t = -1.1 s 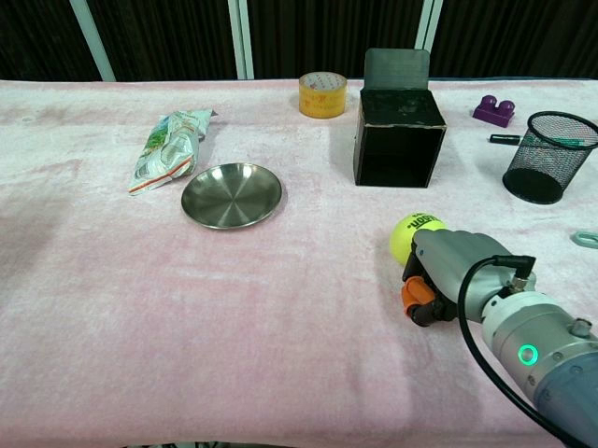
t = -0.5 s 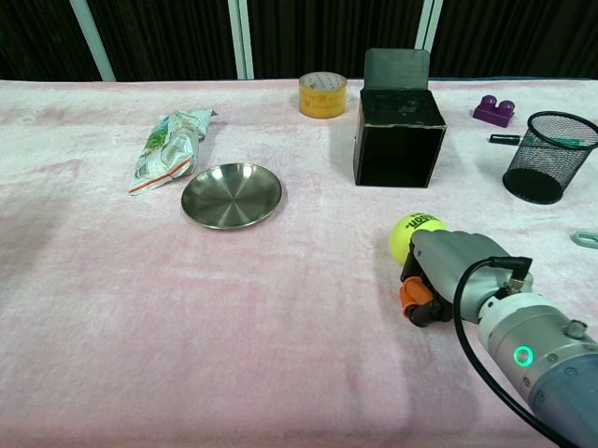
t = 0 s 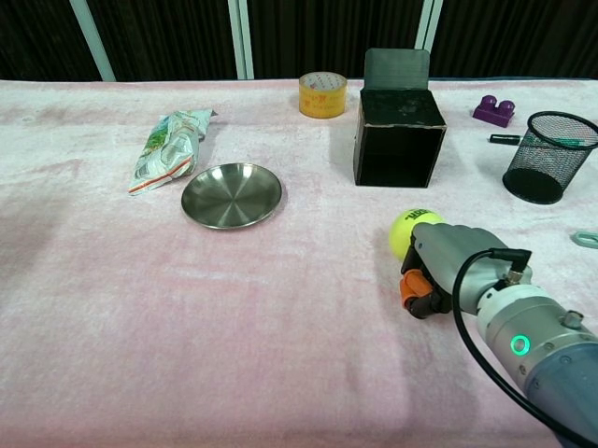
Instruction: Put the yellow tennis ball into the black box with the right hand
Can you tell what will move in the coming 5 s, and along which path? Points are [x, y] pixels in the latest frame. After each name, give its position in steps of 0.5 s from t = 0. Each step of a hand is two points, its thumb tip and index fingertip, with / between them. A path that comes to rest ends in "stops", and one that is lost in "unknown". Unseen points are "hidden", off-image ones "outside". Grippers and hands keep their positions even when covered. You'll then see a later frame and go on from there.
yellow tennis ball: [418, 237] [407, 218] [390, 191] [385, 178] [389, 163] [394, 155] [397, 151] stops
five-fingered robot hand: [416, 275]/[426, 276] [395, 247]/[406, 249] [382, 214]/[394, 216] [385, 210]/[396, 211] [387, 189]/[400, 191] [399, 173]/[412, 174] [401, 171]/[414, 172] [400, 175]/[414, 175] [425, 171]/[434, 173] [510, 189]/[500, 145] outside

